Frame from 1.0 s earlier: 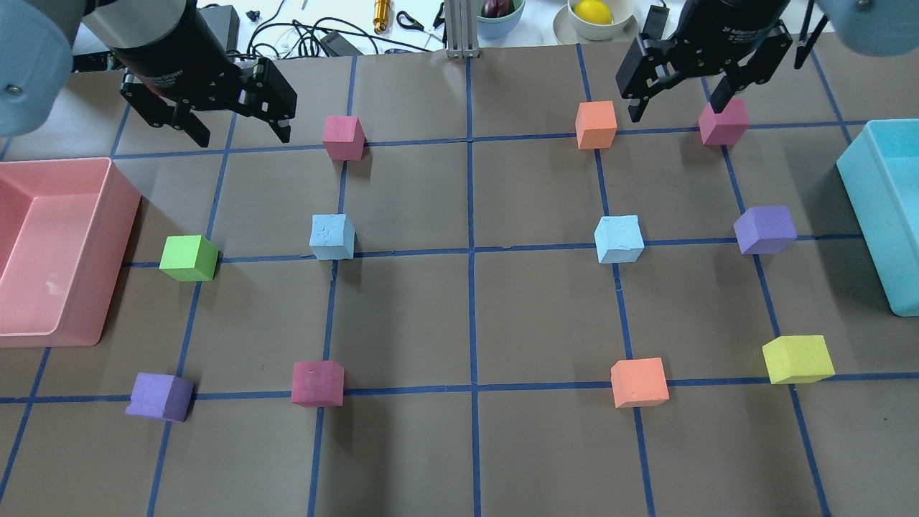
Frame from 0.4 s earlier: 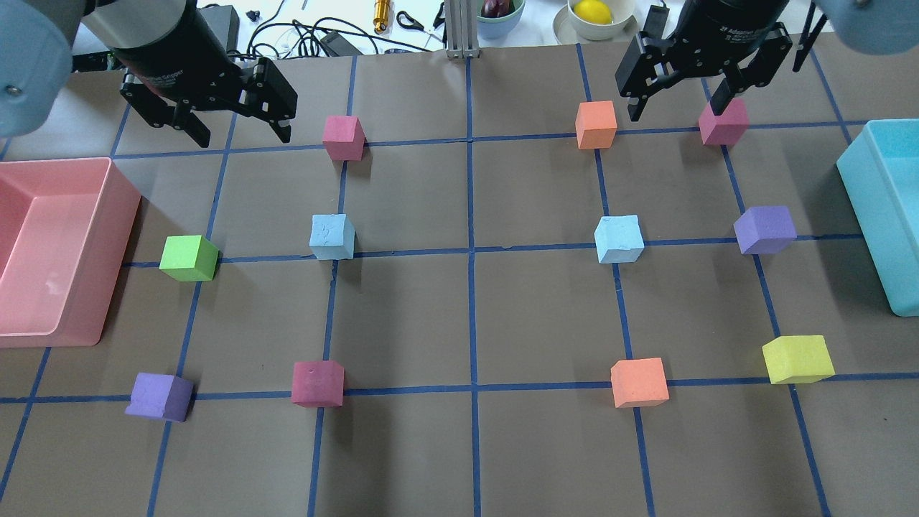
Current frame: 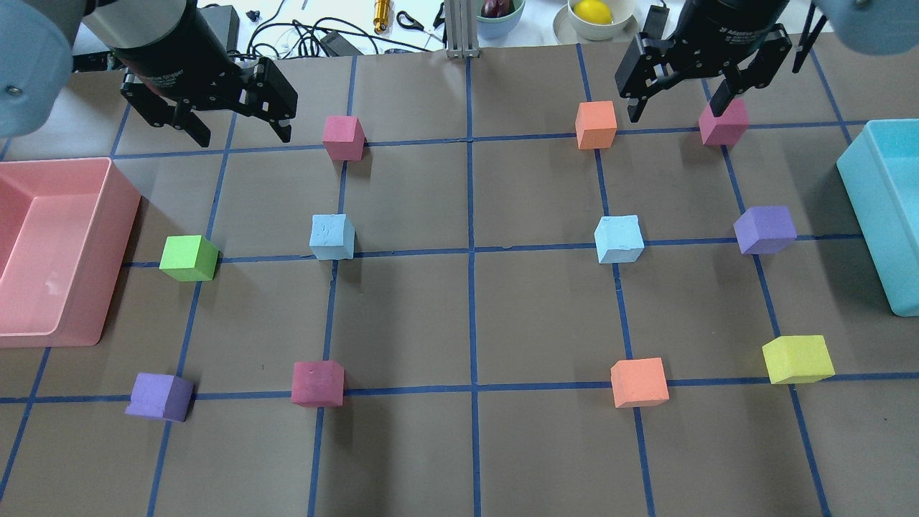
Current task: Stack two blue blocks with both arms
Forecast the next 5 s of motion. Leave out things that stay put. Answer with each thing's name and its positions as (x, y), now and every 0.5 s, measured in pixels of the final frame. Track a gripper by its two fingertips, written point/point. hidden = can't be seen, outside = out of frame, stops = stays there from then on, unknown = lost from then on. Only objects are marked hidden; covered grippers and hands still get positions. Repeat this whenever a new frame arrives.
light blue block: (619, 238) (619, 238) (619, 238) (619, 238) (619, 238) (619, 238) (608, 235) (593, 231) (568, 229) (492, 240) (469, 242)
robot's left gripper: (211, 141)/(285, 136) (210, 143)/(285, 138) (216, 150)/(290, 145) (233, 158)/(302, 154) (254, 169)/(317, 165) (273, 177)/(332, 174) (291, 196)/(345, 193) (303, 218)/(353, 216) (310, 231)/(359, 229) (315, 237)/(357, 236) (323, 228)/(350, 227)
robot's right gripper: (635, 116)/(710, 112) (635, 119)/(710, 114) (634, 122)/(709, 117) (632, 124)/(706, 120) (630, 126)/(704, 122) (618, 167)/(681, 162) (598, 217)/(648, 211) (601, 235)/(634, 231) (552, 220)/(581, 218) (468, 234)/(497, 234) (453, 232)/(490, 232)

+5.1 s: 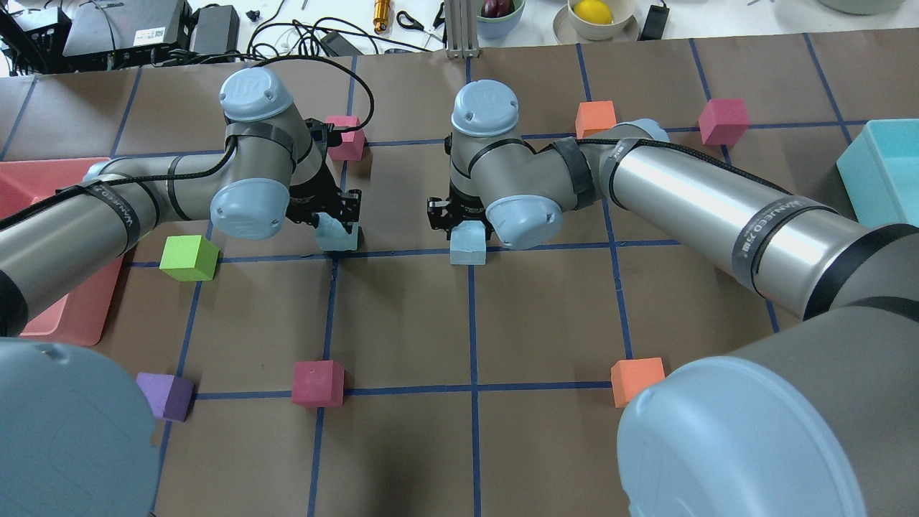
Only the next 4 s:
light blue block: (337, 230) (387, 224) (437, 219) (461, 223) (467, 229) stops
robot's left gripper: (324, 225)/(350, 225) (345, 202)/(371, 200) (421, 207)/(449, 204) (448, 222)/(476, 219) (454, 230)/(481, 228) (444, 215)/(492, 211) (385, 146)/(445, 141) (252, 100)/(320, 97) (220, 124)/(290, 120)
robot's right gripper: (454, 227)/(494, 228) (510, 151)/(571, 155) (595, 111)/(668, 114) (619, 114)/(693, 111) (618, 94)/(691, 91) (615, 91)/(689, 94) (623, 92)/(698, 93) stops

